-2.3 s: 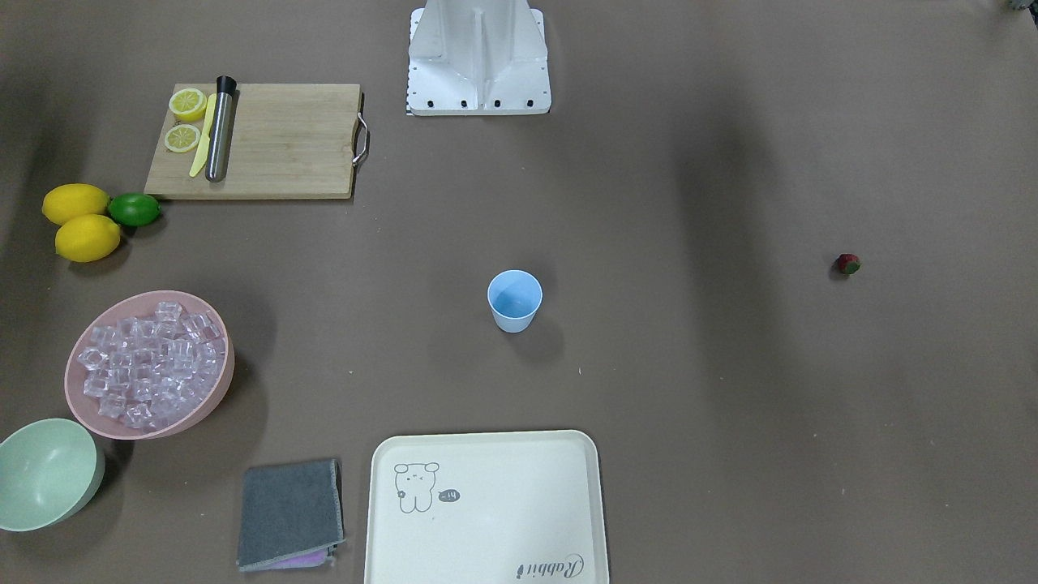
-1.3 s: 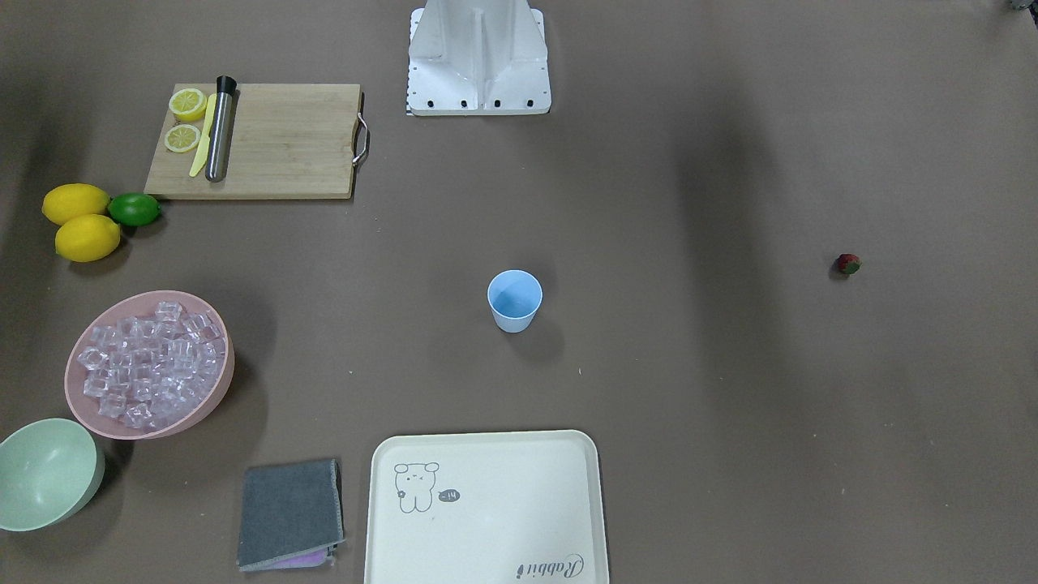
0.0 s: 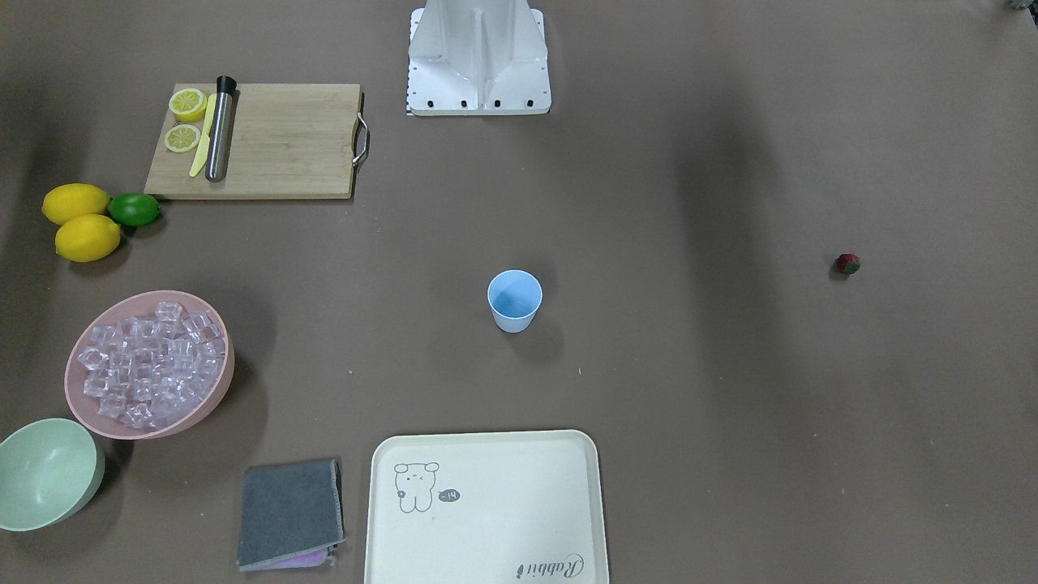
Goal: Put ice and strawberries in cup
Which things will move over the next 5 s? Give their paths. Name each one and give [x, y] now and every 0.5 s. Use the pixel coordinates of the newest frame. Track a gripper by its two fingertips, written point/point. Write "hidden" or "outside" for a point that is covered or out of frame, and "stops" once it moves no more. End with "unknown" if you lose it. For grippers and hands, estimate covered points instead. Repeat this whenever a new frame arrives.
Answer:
black robot gripper: outside outside outside outside outside outside outside outside [103, 293]/[35, 300] [172, 326]/[95, 339] [187, 348]/[114, 359]

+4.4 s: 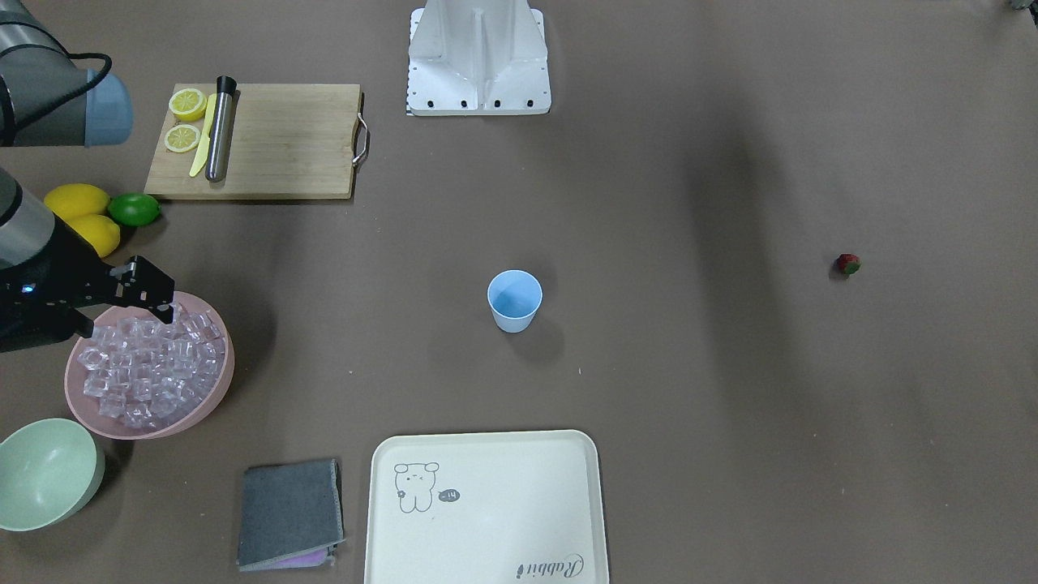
clear ice cube: [169, 389] [169, 389] [169, 389] [169, 389] [169, 389] [169, 389] [167, 388] [164, 387] [209, 372] [337, 333] [465, 294]
black robot gripper: [169, 321]/[91, 334] [183, 343]/[110, 355] [198, 364]/[128, 375] [200, 370]/[133, 381] [201, 377]/[138, 386] [186, 384]/[151, 391] [179, 385]/[154, 391] [178, 384]/[152, 389] [223, 368]/[198, 373] [349, 329]/[327, 335] [475, 289]/[455, 296]

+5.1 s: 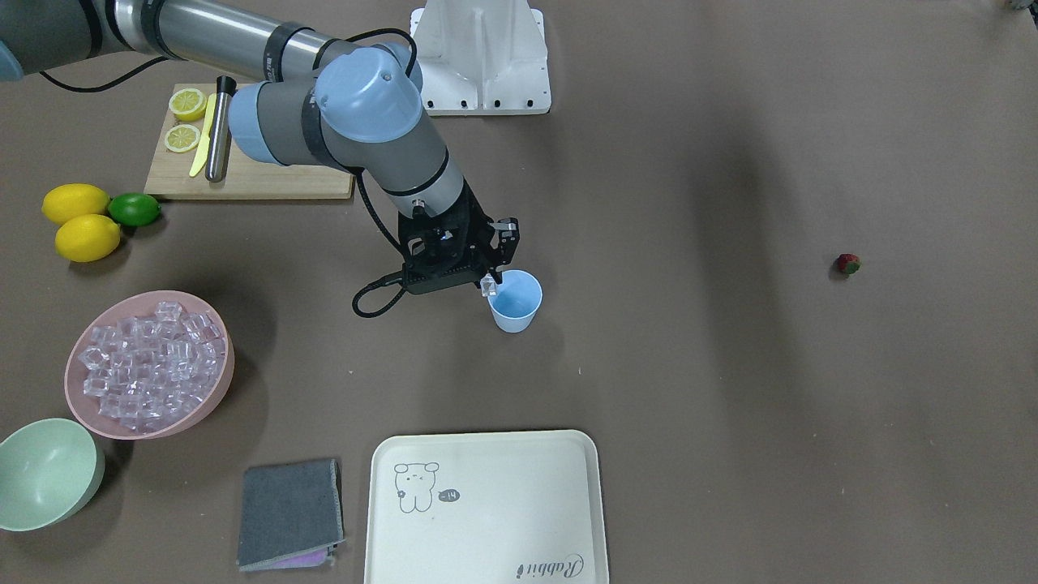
clear ice cube: [488, 287] [498, 297] [508, 307] stops
black robot gripper: [498, 282]/[478, 289] [516, 282]/[478, 289] [534, 281]/[478, 290] [488, 306]/[417, 315] [384, 325]/[306, 333] [259, 333]/[178, 342] [143, 341]/[59, 351] [175, 346]/[99, 361] [206, 351]/[138, 371] [207, 353]/[152, 370] [200, 354]/[159, 367]

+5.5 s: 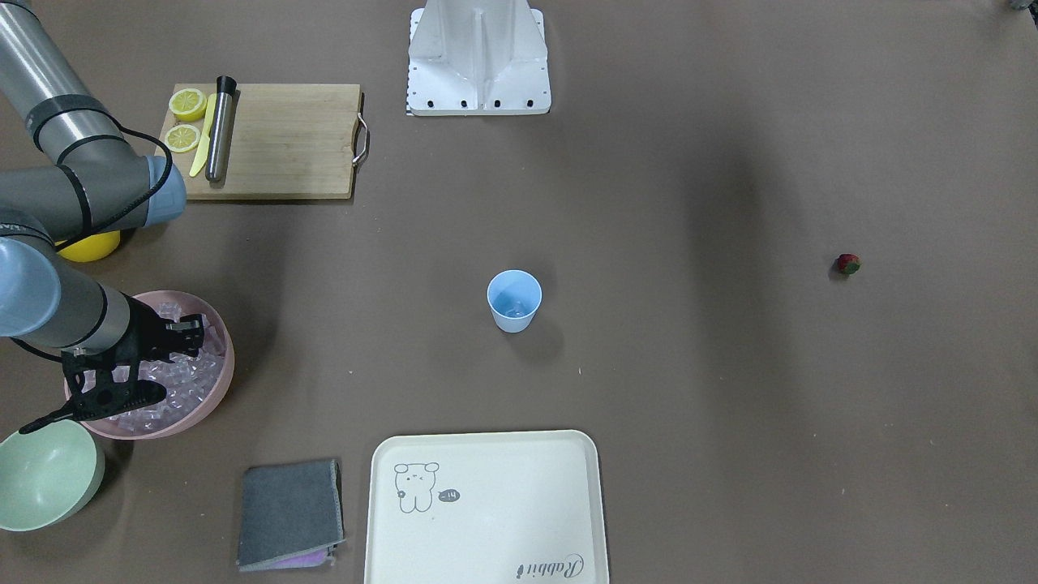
clear ice cube: [180, 363] [257, 330] [333, 297] [449, 281] hidden hidden hidden [508, 302] stops
black robot gripper: [193, 355]/[167, 363] [270, 325]/[244, 334] [346, 295]/[322, 305] [461, 280]/[439, 288] [518, 277]/[489, 287] [531, 279]/[485, 293] [487, 298]/[424, 313] [338, 350]/[257, 360] [215, 356]/[146, 380] [212, 364]/[150, 391] [209, 366]/[153, 396]

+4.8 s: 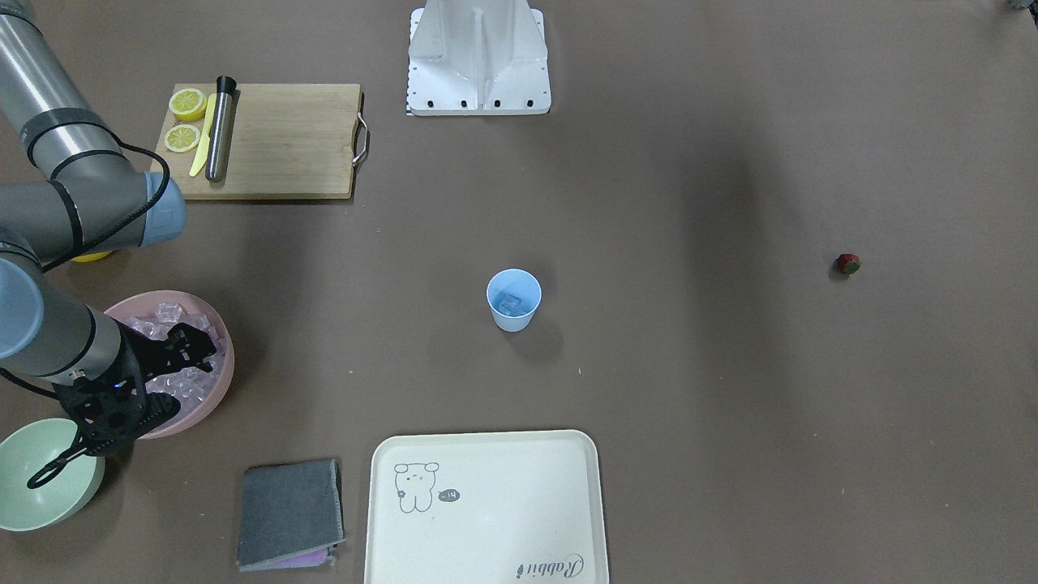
black robot gripper: [209, 368]/[152, 397] [209, 363]/[154, 392] [208, 357]/[155, 387] [201, 357]/[161, 381] [193, 360]/[167, 375] [188, 362]/[164, 376] [184, 363]/[162, 376] [193, 362]/[153, 379] [203, 360]/[144, 381] [201, 363]/[147, 381] [196, 366]/[152, 380]

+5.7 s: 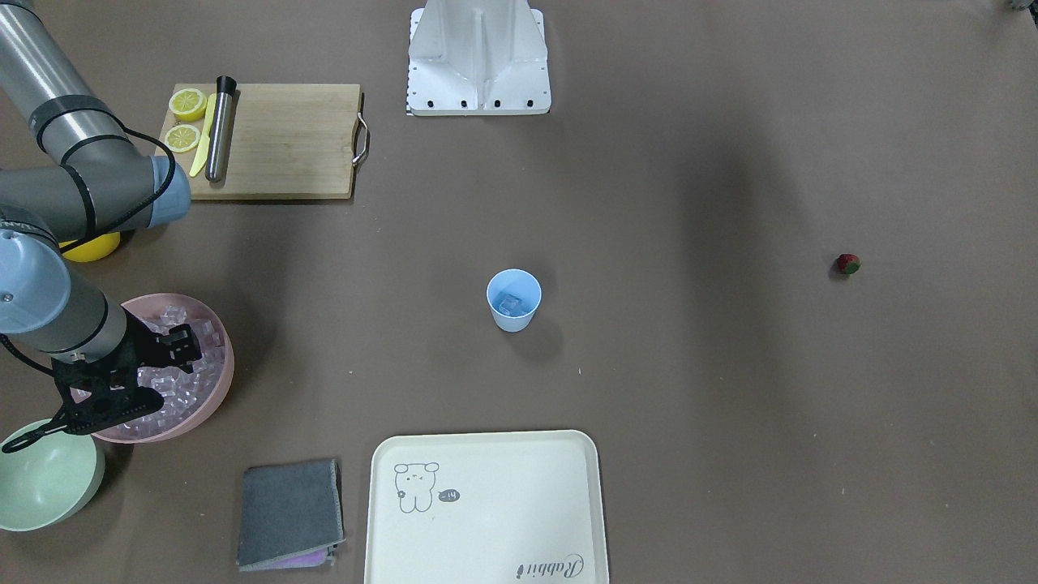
clear ice cube: [174, 375] [163, 378] [152, 382] [224, 346] [326, 295] [409, 255] hidden hidden hidden hidden [514, 303]
black robot gripper: [190, 370]/[159, 380] [178, 374]/[150, 382] [165, 378]/[140, 385] [237, 341]/[213, 349] [338, 289]/[315, 299] [428, 249]/[405, 260] [468, 259]/[446, 269] [508, 269]/[487, 278] [486, 276]/[451, 285] [430, 281]/[372, 292] [396, 284]/[324, 297]

